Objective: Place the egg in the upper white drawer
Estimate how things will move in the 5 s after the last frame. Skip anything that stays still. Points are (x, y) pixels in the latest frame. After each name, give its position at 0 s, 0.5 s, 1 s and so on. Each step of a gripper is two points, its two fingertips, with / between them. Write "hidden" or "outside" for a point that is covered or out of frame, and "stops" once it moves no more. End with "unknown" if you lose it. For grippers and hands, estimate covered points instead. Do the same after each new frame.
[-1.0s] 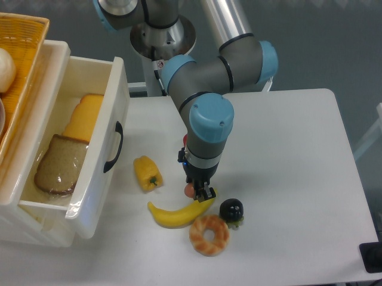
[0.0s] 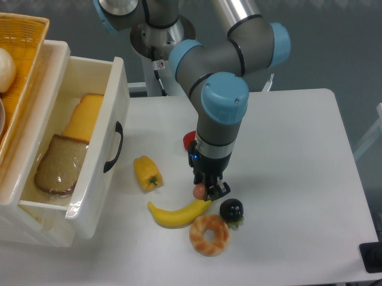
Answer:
brown egg: (202, 191) (190, 170) (157, 145) (129, 124) (100, 113) (84, 112) (85, 112) (85, 114) (83, 117) (83, 120) (84, 121)
gripper: (205, 196)/(201, 188) (197, 172)/(194, 167) (158, 150)/(155, 145) (128, 122)/(126, 118) (95, 115)/(94, 110) (80, 113)/(79, 108) (84, 115)/(83, 110) (84, 116)/(83, 111) (80, 119)/(79, 114) (80, 122)/(79, 117) (82, 124)/(81, 119)

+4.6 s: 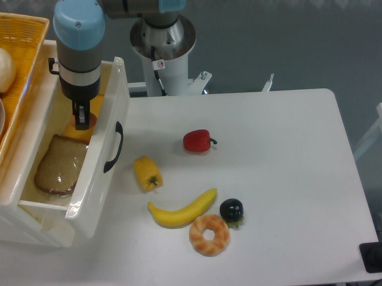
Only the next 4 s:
brown egg: (84, 120) (84, 122) (84, 122) (84, 122) (85, 125) (85, 130) stops
gripper: (80, 123)/(80, 118) (82, 125)/(82, 119) (82, 125)/(82, 119) (82, 127)/(82, 117) (82, 131)/(81, 111) (82, 134)/(81, 106) (82, 131)/(80, 100) (88, 123)/(82, 93) (110, 106)/(88, 80)

